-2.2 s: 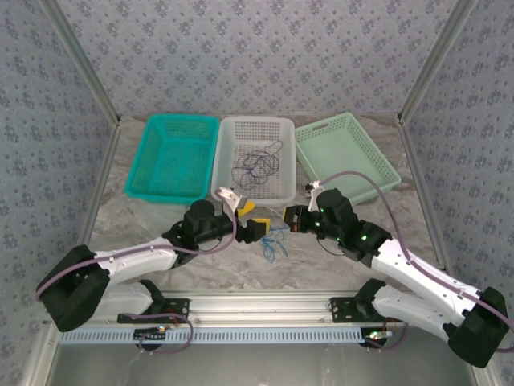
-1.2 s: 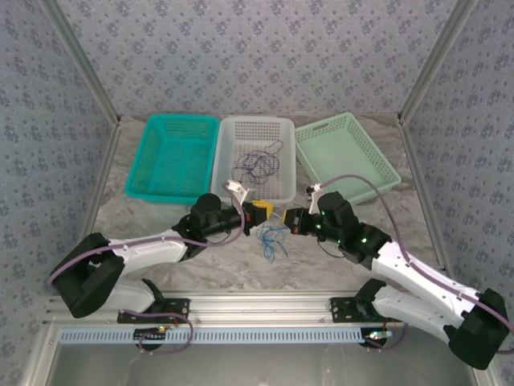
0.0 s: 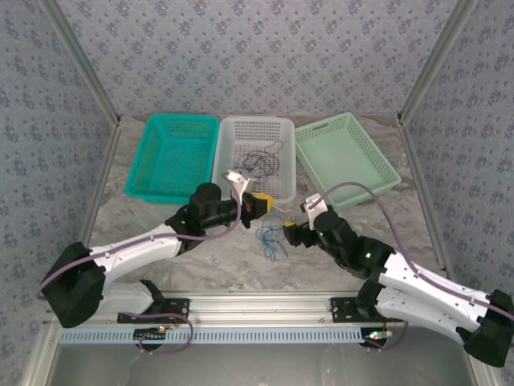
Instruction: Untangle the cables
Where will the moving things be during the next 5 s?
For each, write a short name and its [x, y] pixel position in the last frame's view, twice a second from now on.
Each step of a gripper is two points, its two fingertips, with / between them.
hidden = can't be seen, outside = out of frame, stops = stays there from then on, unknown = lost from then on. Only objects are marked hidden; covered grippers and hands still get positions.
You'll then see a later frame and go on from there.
white cable: [283, 229] [283, 229] [284, 229] [288, 225] [292, 216] [300, 196] [330, 167] [338, 148] [340, 131] [343, 113] [319, 109]
white cable: [276, 240] [276, 240] [276, 240] [277, 239] [280, 240] [285, 243] [295, 228] [297, 225] stops
white cable: [277, 245] [277, 245] [277, 245] [278, 245] [281, 246] [287, 250] [290, 237] stops
blue cable: [272, 240] [272, 240] [272, 239] [274, 239] [277, 241] [275, 241] [290, 230] [295, 227] [297, 226] stops
robot's left gripper: [272, 200]/[272, 200] [273, 202]/[274, 202] [274, 202]/[275, 203] [250, 193]/[265, 207] [271, 200]/[287, 219] [294, 196]/[308, 216] [301, 207]/[309, 217] [297, 218]/[306, 226] [292, 212]/[302, 222] [261, 200]/[279, 215] [218, 193]/[243, 204]
robot's right gripper: [287, 223]/[312, 211] [283, 215]/[299, 204] [282, 214]/[283, 212] [293, 191]/[293, 191] [291, 181]/[291, 180] [305, 157]/[306, 156] [344, 124]/[344, 124] [385, 105]/[385, 104] [367, 85]/[368, 85] [356, 87]/[356, 87] [344, 79]/[345, 79]

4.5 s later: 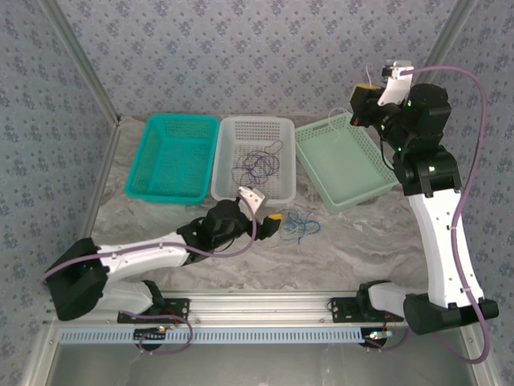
white cable: [343, 113] [319, 109] [294, 105] [270, 102] [245, 112] [240, 123] [218, 118] [184, 129] [175, 157] [180, 184] [180, 184]
robot's left gripper: [262, 201]/[280, 215] [219, 193]/[243, 204] [197, 184]/[225, 193] [221, 133]/[248, 148] [228, 100]/[250, 113] [237, 87]/[252, 98] [240, 89]/[241, 89] [189, 88]/[189, 89] [181, 136]/[188, 136] [180, 142]/[208, 140] [185, 150]/[213, 150]
robot's right gripper: [356, 88]/[357, 88] [344, 79]/[345, 79] [306, 64]/[307, 64] [264, 67]/[265, 67] [244, 71]/[244, 71] [242, 67]/[242, 67] [238, 72]/[250, 72] [280, 124]/[300, 126] [288, 189]/[303, 187] [284, 223]/[298, 219] [288, 222]/[300, 219]

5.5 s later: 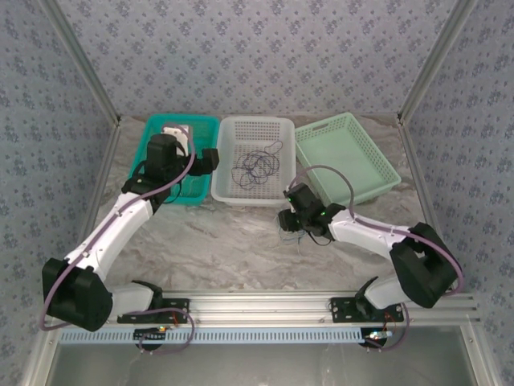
white cable: [296, 224] [295, 224] [294, 225] [297, 225] [304, 222] [298, 225] [296, 223] [300, 212] [301, 214] [300, 216] [300, 223]
blue cable: [299, 225] [298, 226] [297, 226] [301, 227] [311, 225] [305, 224] [300, 221] [303, 205] [309, 205] [310, 207] [317, 216]
robot's left gripper: [186, 152]/[213, 152] [186, 154]/[214, 153] [186, 154]/[214, 153] [202, 153]/[229, 156] [258, 167]/[277, 181] [282, 184]/[297, 200] [296, 185]/[309, 198] [306, 205]/[308, 206] [302, 211]/[303, 211] [296, 215]/[297, 215] [288, 214]/[299, 225]
robot's right gripper: [284, 218]/[294, 216] [283, 215]/[292, 213] [287, 212]/[288, 212] [288, 205]/[289, 205] [294, 191]/[295, 190] [296, 184]/[296, 184] [295, 178]/[295, 178] [314, 163]/[314, 163] [331, 160]/[332, 161] [344, 164]/[344, 164] [350, 163]/[350, 163]

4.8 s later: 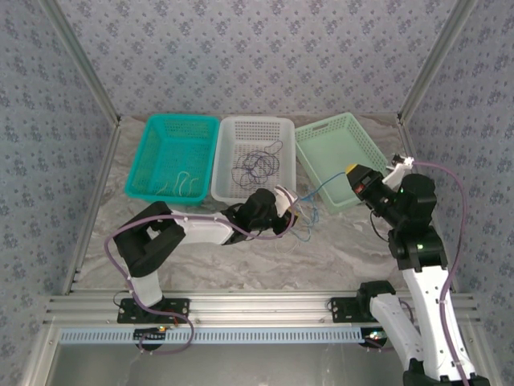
white cable: [300, 216] [300, 229] [299, 228] [299, 228] [299, 228] [299, 228] [299, 228] [299, 228] [299, 225] [299, 223] [299, 221]
blue cable: [311, 207] [324, 224] [326, 226] [324, 225] [322, 224] [320, 223] [320, 223] [320, 222] [317, 219] [314, 215] [312, 216]
robot's left gripper: [296, 215]/[296, 216] [288, 203]/[306, 225] [279, 197]/[300, 218] [266, 190]/[289, 209] [264, 189]/[287, 207] [261, 187]/[285, 205] [259, 189]/[283, 206] [259, 189]/[283, 206] [271, 195]/[291, 215] [286, 208]/[298, 226] [293, 207]/[304, 225]
robot's right gripper: [348, 167]/[349, 167] [344, 164]/[345, 164] [348, 143]/[348, 143] [344, 137]/[347, 138] [330, 152]/[354, 156] [306, 223]/[320, 226] [302, 228]/[310, 231] [306, 232]/[306, 232] [307, 219]/[307, 220] [303, 214]/[303, 215] [305, 212]/[305, 213]

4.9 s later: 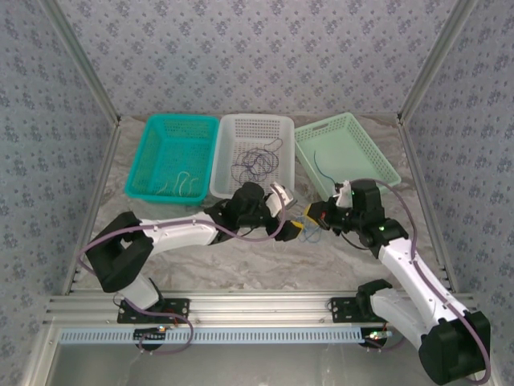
white cable: [299, 221] [299, 220] [300, 218] [301, 212] [298, 207] [291, 204] [284, 201] [269, 173] [226, 145] [186, 153] [186, 168]
white cable: [292, 234] [290, 236] [292, 237] [291, 234] [288, 233] [286, 236] [283, 240] stops
blue cable: [312, 215] [310, 219] [308, 222] [305, 220] [301, 220] [298, 222] [295, 224] stops
robot's left gripper: [291, 208]/[302, 226] [301, 218]/[301, 219] [304, 213]/[304, 213] [303, 210]/[303, 210] [307, 206]/[307, 207] [300, 192]/[300, 193] [282, 173]/[283, 174] [257, 153]/[257, 154] [207, 123]/[207, 123] [176, 130]/[177, 130] [170, 157]/[188, 152]
robot's right gripper: [304, 212]/[305, 212] [306, 212]/[306, 213] [311, 214]/[325, 222] [309, 216]/[328, 224] [294, 210]/[315, 218] [289, 220]/[311, 227] [296, 226]/[317, 232] [297, 229]/[319, 235] [297, 229]/[321, 236] [303, 230]/[327, 237] [306, 227]/[328, 235]

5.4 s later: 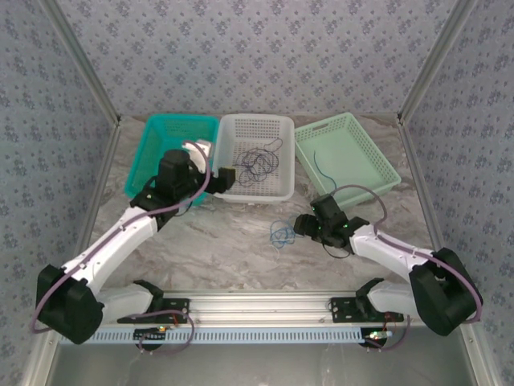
white cable: [279, 240] [279, 240] [279, 240] [281, 239] [289, 228] [292, 217] [288, 209] [282, 201] [260, 163] [183, 158] [186, 184]
robot's left gripper: [208, 162]/[232, 169] [263, 212]/[273, 230] [284, 233]/[290, 248] [284, 243]/[285, 245] [291, 222]/[291, 222] [293, 212]/[293, 213] [293, 198]/[293, 198] [281, 185]/[282, 186] [248, 159]/[249, 159] [175, 144]/[176, 144] [164, 157]/[190, 150]
robot's right gripper: [299, 226]/[317, 233] [300, 220]/[319, 227] [313, 220]/[332, 226] [321, 222]/[341, 231] [313, 223]/[334, 231] [302, 222]/[322, 225] [290, 224]/[304, 224] [291, 222]/[291, 222] [281, 230]/[282, 229] [284, 225]/[301, 222] [291, 228]/[308, 229]

